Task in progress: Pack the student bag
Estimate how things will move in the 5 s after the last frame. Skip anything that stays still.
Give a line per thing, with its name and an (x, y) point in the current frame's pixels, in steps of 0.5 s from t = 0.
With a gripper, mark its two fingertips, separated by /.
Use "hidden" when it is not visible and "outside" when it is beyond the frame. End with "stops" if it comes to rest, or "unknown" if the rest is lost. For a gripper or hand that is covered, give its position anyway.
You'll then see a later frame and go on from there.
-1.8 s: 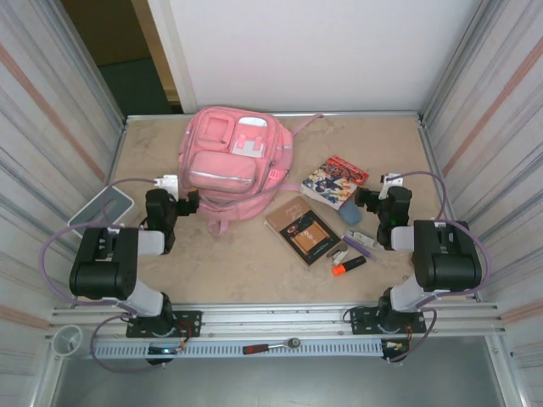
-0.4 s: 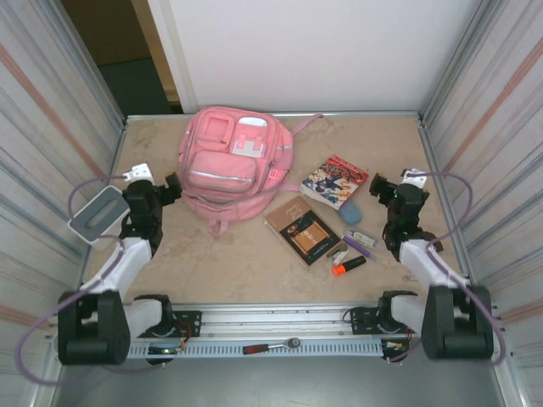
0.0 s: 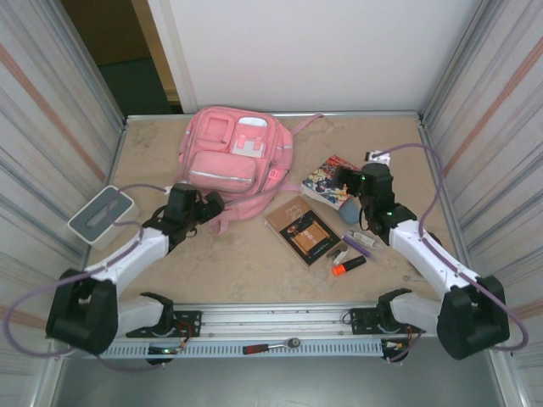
pink backpack: (235, 163) (239, 160) (232, 165) (231, 166) (229, 169) (226, 172) (235, 168) (244, 163) (245, 162) (243, 163) (240, 163)
robot's left gripper: (193, 214)/(217, 201) (214, 212)/(225, 205) (196, 212)/(199, 210) (197, 211)/(199, 210) (190, 200)/(195, 196) (163, 191)/(179, 178) (188, 216)/(209, 206) (221, 234)/(242, 228) (214, 211)/(233, 204) (220, 219)/(238, 218) (237, 215)/(251, 220)
robot's right gripper: (344, 168)/(375, 174) (316, 172)/(346, 172) (289, 155)/(309, 158) (285, 159)/(294, 163) (289, 153)/(289, 153) (272, 160)/(272, 160) (279, 160)/(279, 160) (296, 157)/(296, 157) (291, 163)/(291, 163) (278, 178)/(278, 178) (273, 177)/(273, 177)

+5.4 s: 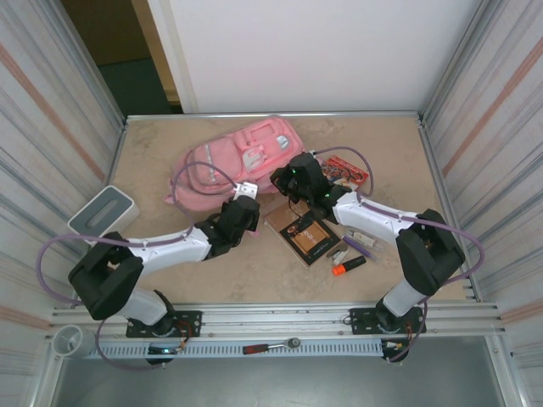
pink backpack: (238, 163) (238, 162) (238, 161) (238, 160) (237, 161) (235, 162) (234, 162) (234, 162) (240, 162) (247, 164) (251, 166)
robot's left gripper: (242, 201)/(253, 204) (245, 196)/(248, 197) (232, 203)/(234, 204) (232, 208)/(235, 209) (216, 215)/(219, 215) (229, 217)/(232, 217) (241, 215)/(243, 216) (242, 216)/(244, 216) (229, 215)/(231, 215) (224, 217)/(227, 217) (237, 220)/(240, 220)
robot's right gripper: (273, 176)/(273, 176) (275, 174)/(275, 174) (276, 176)/(276, 176) (276, 176)/(276, 176) (283, 175)/(283, 175) (281, 162)/(283, 163) (278, 171)/(294, 178) (257, 191)/(270, 199) (270, 187)/(270, 187) (283, 171)/(289, 174) (258, 202)/(276, 211)

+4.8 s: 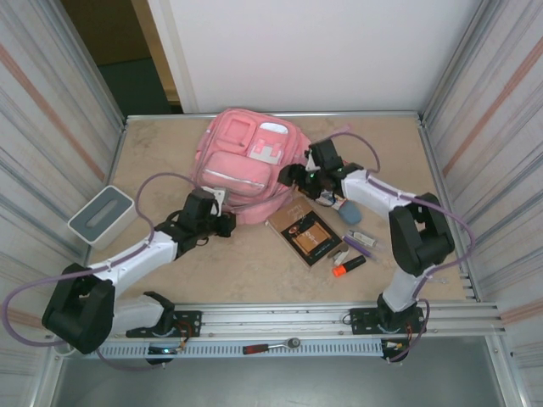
robot's left gripper: (233, 219)/(235, 219) (238, 220)/(241, 221) (232, 217)/(235, 217) (233, 219)/(235, 219) (233, 219)/(235, 219) (230, 216)/(232, 217) (215, 213)/(218, 212) (222, 211)/(224, 211) (222, 211)/(224, 211) (212, 205)/(215, 205) (211, 206)/(213, 205)
robot's right gripper: (280, 181)/(295, 189) (251, 201)/(265, 209) (263, 193)/(263, 193) (255, 195)/(272, 195) (257, 209)/(267, 193) (259, 205)/(260, 203) (273, 196)/(274, 194) (244, 209)/(249, 192) (238, 205)/(238, 205) (258, 196)/(258, 196) (252, 195)/(259, 181)

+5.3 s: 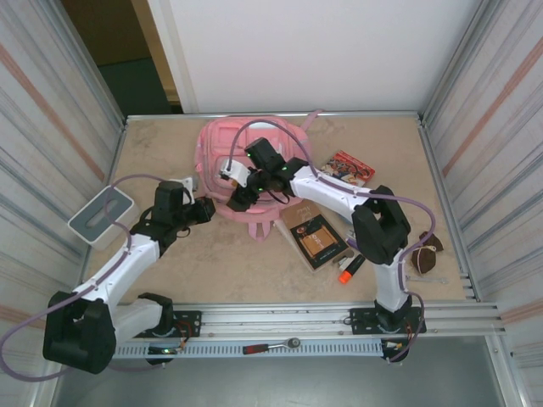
pink backpack: (252, 169) (248, 169) (250, 171) (251, 172) (247, 173) (244, 170) (244, 167) (245, 169) (243, 165) (234, 160) (230, 158)
robot's left gripper: (212, 205)/(214, 204) (206, 202)/(208, 202) (205, 196)/(207, 195) (198, 190)/(200, 189) (184, 177)/(186, 176) (160, 174)/(175, 163) (174, 148)/(200, 154) (203, 147)/(221, 169) (212, 149)/(214, 151) (185, 161)/(202, 168) (240, 211)/(256, 214)
robot's right gripper: (228, 202)/(234, 185) (223, 194)/(223, 193) (232, 190)/(232, 190) (243, 187)/(243, 186) (240, 180)/(240, 179) (228, 161)/(228, 160) (223, 150)/(223, 150) (229, 156)/(229, 156) (236, 155)/(242, 145) (293, 194)/(310, 189) (303, 220)/(325, 219)

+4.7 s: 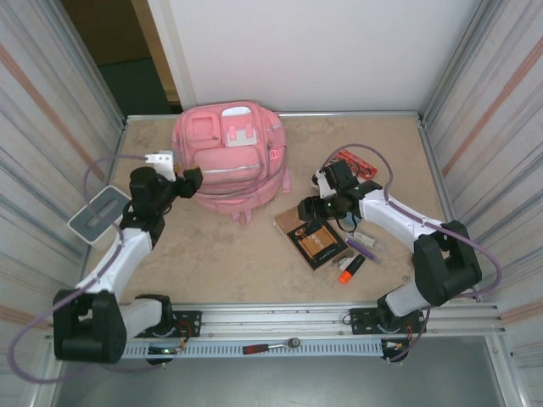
brown and black book: (311, 235) (311, 235) (311, 235) (291, 231) (289, 230) (285, 232) (282, 235) (279, 235) (276, 235) (281, 230) (282, 211)
robot's left gripper: (182, 167)/(200, 169) (260, 222)/(276, 226) (280, 214)/(294, 219) (262, 254)/(274, 260) (256, 234)/(272, 244) (267, 214)/(283, 224) (263, 237)/(278, 246) (248, 232)/(266, 239) (251, 238)/(266, 242) (252, 240)/(268, 245) (243, 210)/(258, 213)
robot's right gripper: (302, 213)/(321, 211) (305, 229)/(328, 229) (313, 238)/(329, 240) (293, 213)/(304, 215) (296, 224)/(315, 225) (292, 237)/(314, 243) (300, 232)/(310, 237) (294, 227)/(305, 232) (294, 224)/(299, 227) (298, 223)/(300, 224) (300, 192)/(301, 192)

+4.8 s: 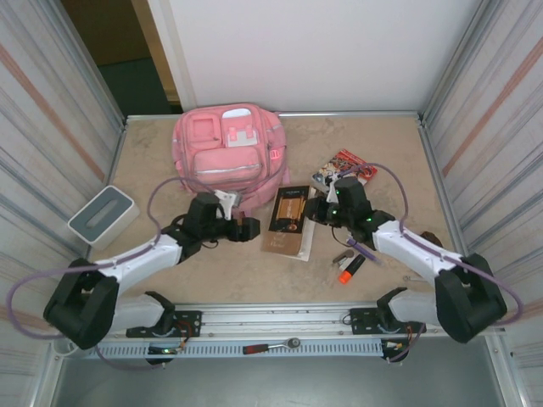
pink backpack: (230, 159) (230, 159) (230, 159) (230, 159) (230, 159) (230, 159) (230, 159) (234, 163) (239, 170) stops
brown and black book: (288, 222) (273, 194) (268, 194) (263, 188) (283, 180) (302, 186) (317, 192) (311, 196) (266, 187) hidden hidden
robot's left gripper: (244, 223)/(261, 226) (251, 199)/(262, 203) (258, 197)/(259, 197) (253, 192)/(253, 194) (231, 177)/(249, 181) (214, 165)/(231, 181) (222, 170)/(231, 185) (233, 175)/(234, 176) (224, 152)/(225, 152) (226, 153)/(226, 154) (222, 151)/(222, 151)
robot's right gripper: (303, 207)/(304, 208) (292, 180)/(293, 180) (291, 180)/(293, 180) (272, 194)/(281, 191) (287, 180)/(289, 181) (319, 184)/(321, 186) (320, 190)/(322, 191) (317, 200)/(320, 202) (268, 197)/(270, 198) (240, 162)/(242, 164) (244, 164)/(254, 172)

